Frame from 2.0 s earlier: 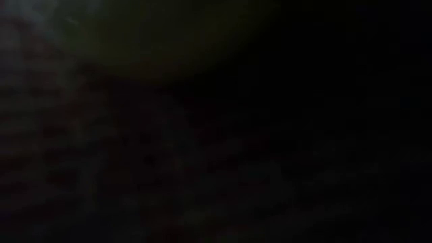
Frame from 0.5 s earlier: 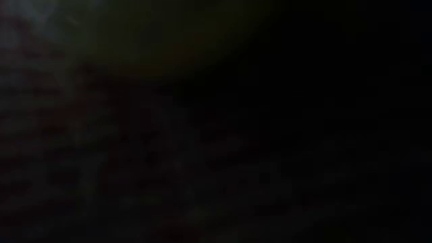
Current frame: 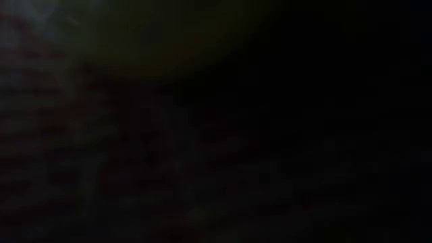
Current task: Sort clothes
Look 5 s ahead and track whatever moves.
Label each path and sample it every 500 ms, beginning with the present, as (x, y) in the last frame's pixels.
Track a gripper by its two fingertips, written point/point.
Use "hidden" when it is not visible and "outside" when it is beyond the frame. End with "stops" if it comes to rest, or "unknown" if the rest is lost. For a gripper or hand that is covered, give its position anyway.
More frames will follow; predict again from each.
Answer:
pink button-up shirt: (216, 122) (216, 122) (216, 122) (216, 122) (219, 122) (223, 122) (227, 122) stops

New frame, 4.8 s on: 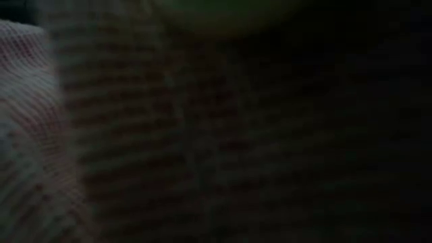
pink button-up shirt: (229, 122) (229, 122) (229, 122) (229, 122) (234, 124) (239, 128) (237, 126) (252, 130) (281, 122) (285, 124) (287, 128)
right gripper: outside outside outside outside outside outside outside outside (287, 91)/(314, 91) (283, 41)/(325, 42) (286, 97)/(324, 99)

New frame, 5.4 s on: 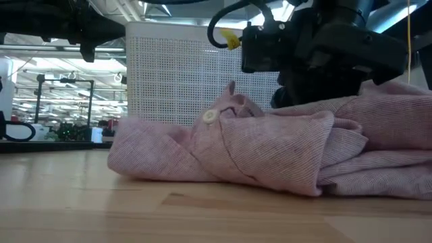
pink button-up shirt: (294, 145) (273, 145) (246, 91) (238, 74) (229, 57) (224, 71) (223, 82) stops
left gripper: (128, 30)/(128, 34) (128, 30)/(128, 34) (128, 30)/(128, 34) (128, 29)/(128, 33) (128, 29)/(128, 33) (128, 26)/(128, 30) (126, 19)/(126, 23) (126, 16)/(126, 20) (124, 12)/(124, 16) (121, 11)/(121, 16) (106, 18)/(106, 22)
right gripper: (298, 145)/(309, 146) (282, 140)/(289, 142) (250, 17)/(257, 18) (240, 15)/(247, 16) (230, 14)/(237, 14) (222, 32)/(240, 31) outside outside (330, 0)/(331, 3) (339, 5)/(340, 9) (349, 16)/(350, 20)

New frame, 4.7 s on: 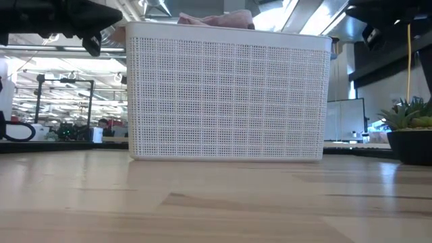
left gripper: (121, 13)/(121, 18) (100, 16)/(100, 20) (94, 20)/(94, 25) (98, 32)/(98, 37) (98, 37)/(98, 41) (98, 41)/(98, 45) stops
right gripper: (346, 9)/(346, 13) (352, 20)/(353, 24) (356, 31)/(357, 35) (354, 41)/(354, 45) (351, 44)/(351, 49) (348, 48)/(348, 52) stops

